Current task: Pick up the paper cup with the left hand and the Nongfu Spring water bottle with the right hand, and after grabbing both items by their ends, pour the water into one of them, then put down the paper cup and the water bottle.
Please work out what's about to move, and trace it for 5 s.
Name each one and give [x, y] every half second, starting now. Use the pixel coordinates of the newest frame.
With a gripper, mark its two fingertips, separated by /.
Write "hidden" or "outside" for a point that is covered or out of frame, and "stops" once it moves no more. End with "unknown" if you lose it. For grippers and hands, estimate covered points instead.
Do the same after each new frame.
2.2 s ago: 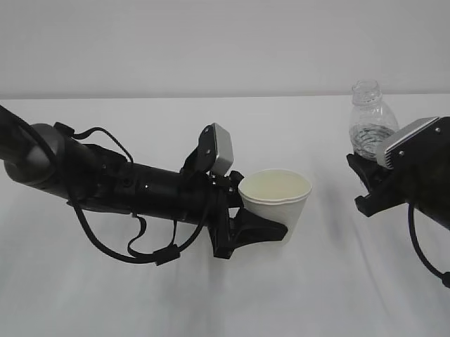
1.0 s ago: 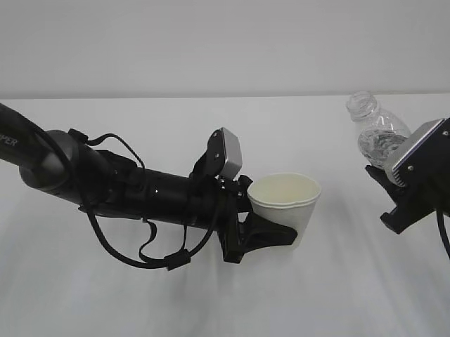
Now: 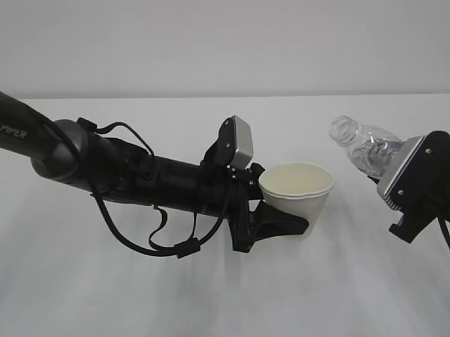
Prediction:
white paper cup: [296, 198] [297, 199] [297, 199] [300, 203] [303, 207] [303, 211] [306, 209] stops
robot's left gripper: [300, 201]/[307, 225] [300, 201]/[307, 226] [300, 201]/[307, 226] [303, 204]/[310, 229] [308, 211]/[315, 237] [307, 214]/[314, 239] [310, 210]/[317, 235] stops
robot's right gripper: [373, 175]/[390, 148] [375, 173]/[390, 146] [376, 172]/[389, 144] [377, 171]/[388, 143] [378, 167]/[389, 139] [377, 167]/[386, 138] [377, 163]/[385, 135] [377, 161]/[384, 133] [377, 159]/[384, 131] [377, 155]/[383, 127] [376, 156]/[381, 127]

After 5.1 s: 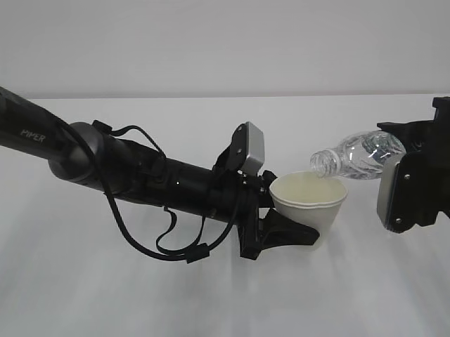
robot's right gripper: [377, 156]/[381, 127] [378, 153]/[381, 124] [379, 150]/[382, 122] stops

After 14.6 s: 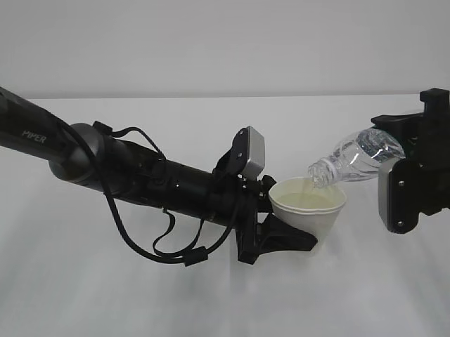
clear plastic water bottle: [374, 152] [374, 152] [374, 153] [374, 153] [374, 153] [374, 149] [376, 140] [381, 127] [387, 114] [394, 102] [401, 90]
robot's right gripper: [376, 148]/[375, 122] [376, 147]/[375, 121] [376, 148]/[375, 122] [377, 149]/[375, 123] [376, 149]/[375, 122] [375, 149]/[377, 122] [372, 146]/[380, 118] [368, 145]/[378, 117] [373, 129]/[391, 104] [373, 123]/[396, 102] [373, 113]/[399, 97]

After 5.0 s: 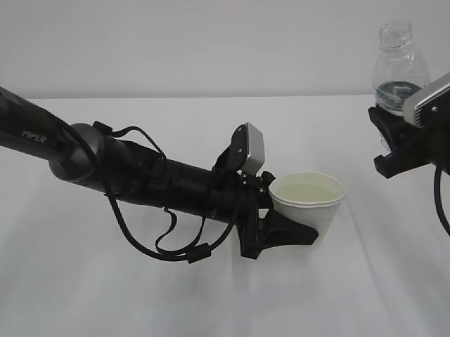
clear plastic water bottle: [401, 90] [404, 90] [401, 110] [392, 122] [384, 134] [377, 144] [372, 145] [370, 145] [369, 146] [367, 148] [373, 153]
robot's right gripper: [373, 113]/[399, 97] [370, 114]/[396, 101] [367, 129]/[393, 122] [365, 148]/[390, 143] [356, 151]/[379, 147] [351, 157]/[373, 153] [347, 159]/[368, 154] [345, 158]/[367, 154] [344, 158]/[368, 154] [337, 162]/[367, 156] [342, 164]/[374, 158]

